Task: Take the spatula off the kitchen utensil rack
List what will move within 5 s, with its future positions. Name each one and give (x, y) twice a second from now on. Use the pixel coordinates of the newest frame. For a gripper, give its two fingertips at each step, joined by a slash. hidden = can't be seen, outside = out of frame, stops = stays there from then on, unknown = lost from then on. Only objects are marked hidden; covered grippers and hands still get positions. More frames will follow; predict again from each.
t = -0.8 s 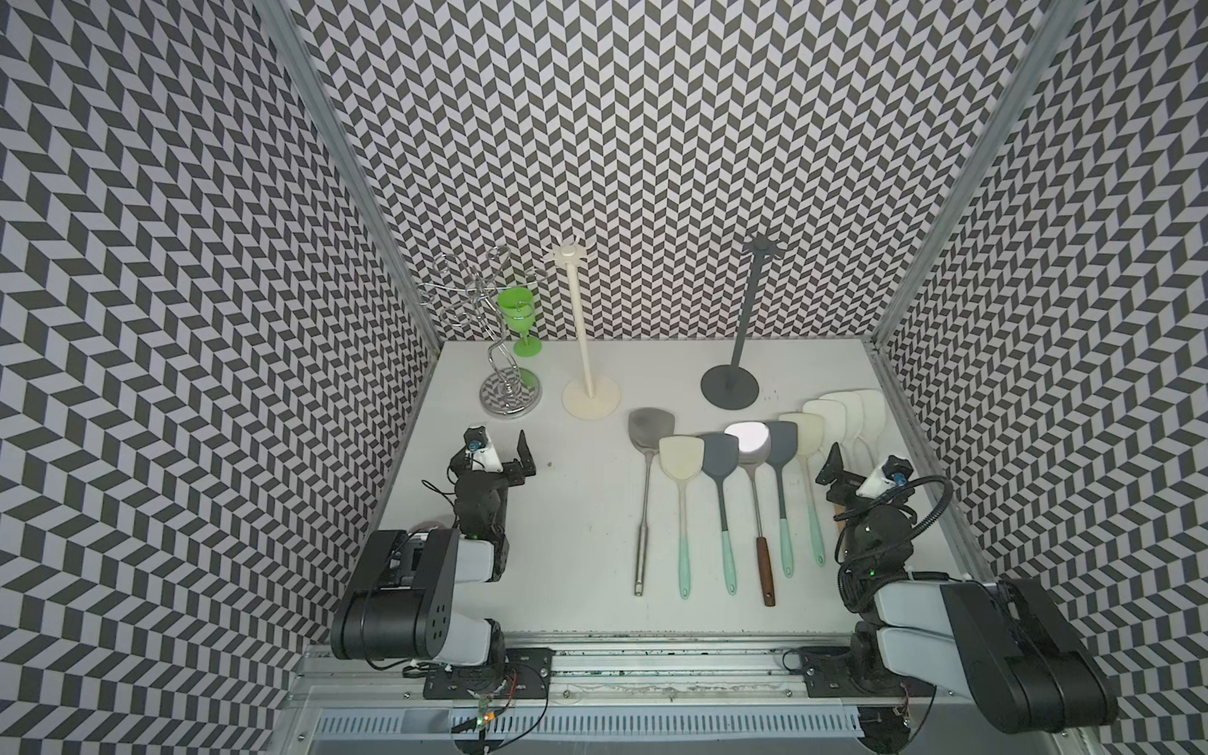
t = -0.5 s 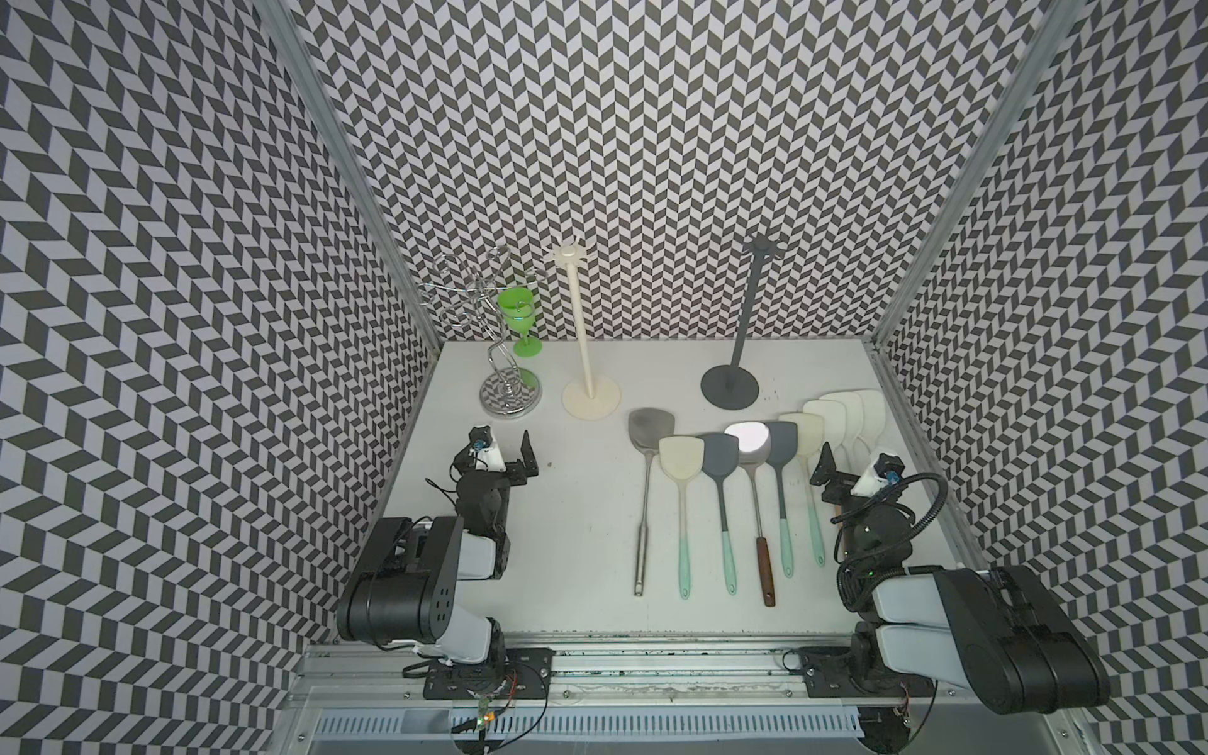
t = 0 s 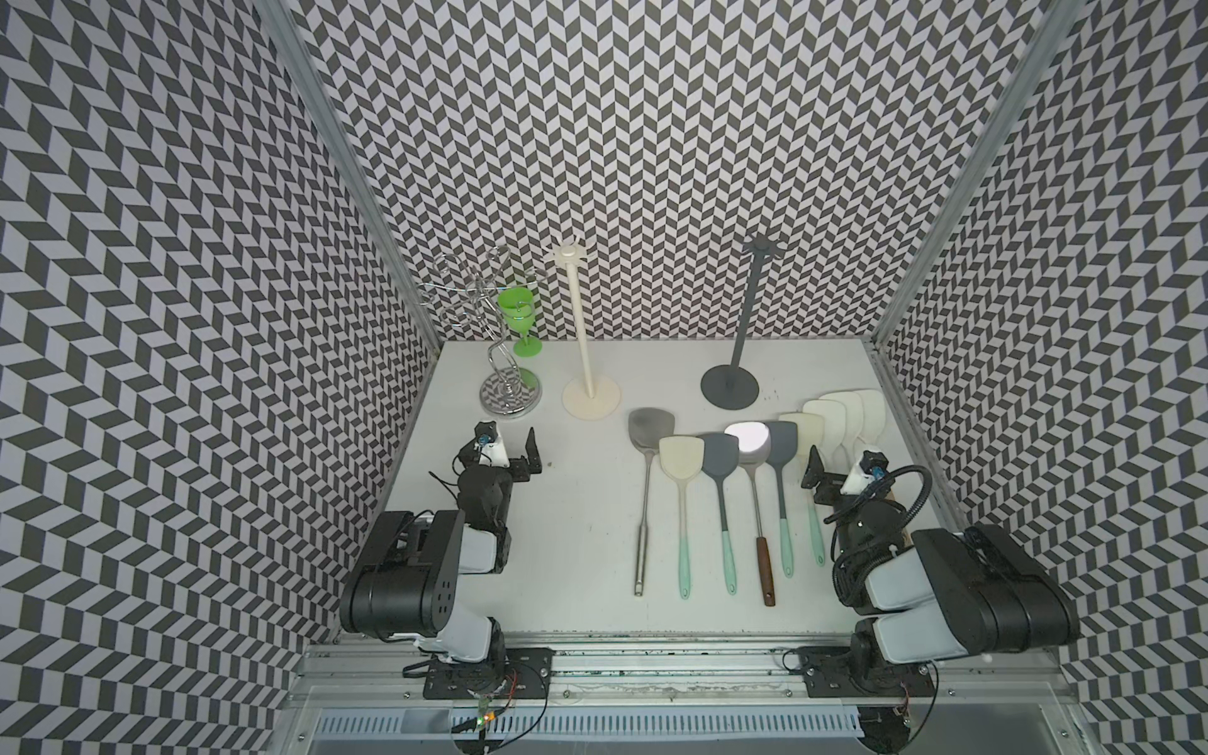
right gripper: (813, 444)/(866, 451) (801, 425)/(853, 425) stops

